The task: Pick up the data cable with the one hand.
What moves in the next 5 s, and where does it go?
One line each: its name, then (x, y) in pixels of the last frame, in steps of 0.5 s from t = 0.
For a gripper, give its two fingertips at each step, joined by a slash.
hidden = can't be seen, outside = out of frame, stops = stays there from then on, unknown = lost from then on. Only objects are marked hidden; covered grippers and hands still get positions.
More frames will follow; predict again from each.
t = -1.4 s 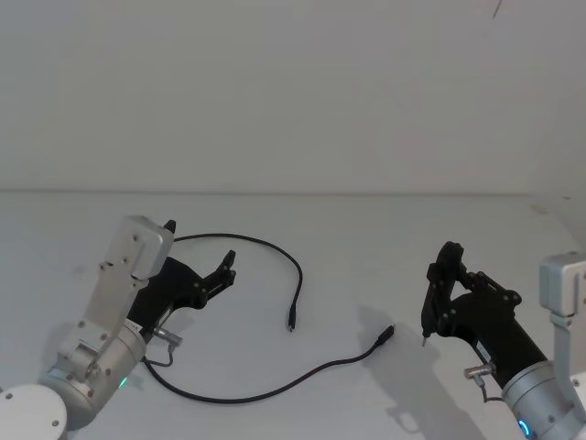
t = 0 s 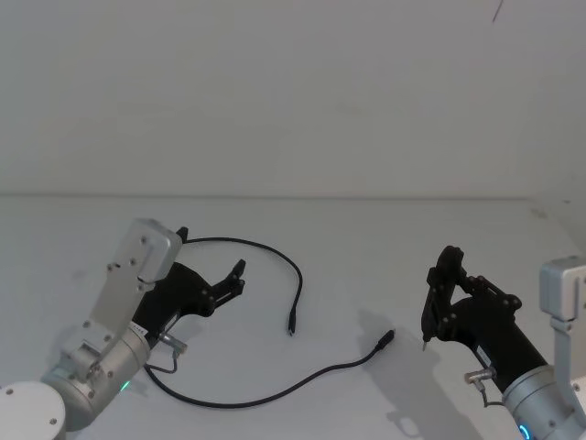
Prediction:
black data cable: (245, 321) (245, 321) (245, 321) (245, 321) (245, 321) (245, 321) (246, 321) (247, 320) (247, 318) (242, 312) (236, 310)
black test pen: (438, 294) (438, 294) (438, 294) (438, 294) (438, 294) (438, 294) (438, 294) (438, 294) (437, 289) (434, 254) (426, 225)
robot's left gripper: (189, 227)/(245, 261) (218, 248)/(267, 287) (251, 285)/(291, 330) (289, 327)/(319, 374) (311, 338)/(337, 387) (320, 334)/(347, 386) (328, 347)/(353, 390) (336, 361)/(348, 382) (338, 371)/(340, 374) (335, 362)/(337, 366) (319, 346)/(321, 349)
robot's right gripper: (435, 268)/(452, 263) (435, 268)/(452, 263) (435, 268)/(452, 263) (435, 268)/(452, 263) (435, 268)/(452, 263) (435, 268)/(452, 263) (435, 268)/(452, 263) (435, 268)/(452, 263) (435, 268)/(452, 263) (432, 230)/(450, 226) (426, 186)/(444, 182)

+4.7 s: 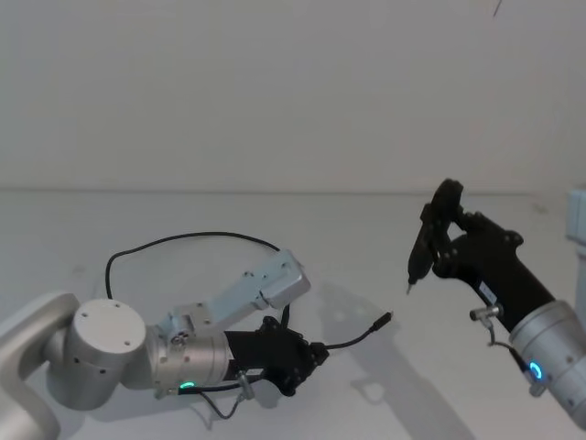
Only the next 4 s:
black test pen: (432, 233) (422, 220) (414, 215) (409, 224) (406, 232) (403, 237) (402, 237) (401, 238) (398, 239)
robot's left gripper: (327, 354)/(329, 358) (316, 342)/(318, 346) (313, 339)/(315, 342) stops
robot's right gripper: (430, 209)/(448, 205) (421, 180)/(439, 177) (410, 183)/(428, 180) (405, 192)/(422, 189) (402, 202)/(419, 199) (398, 206)/(415, 203) (399, 207)/(416, 204) (396, 208)/(413, 205) (393, 210)/(410, 206)

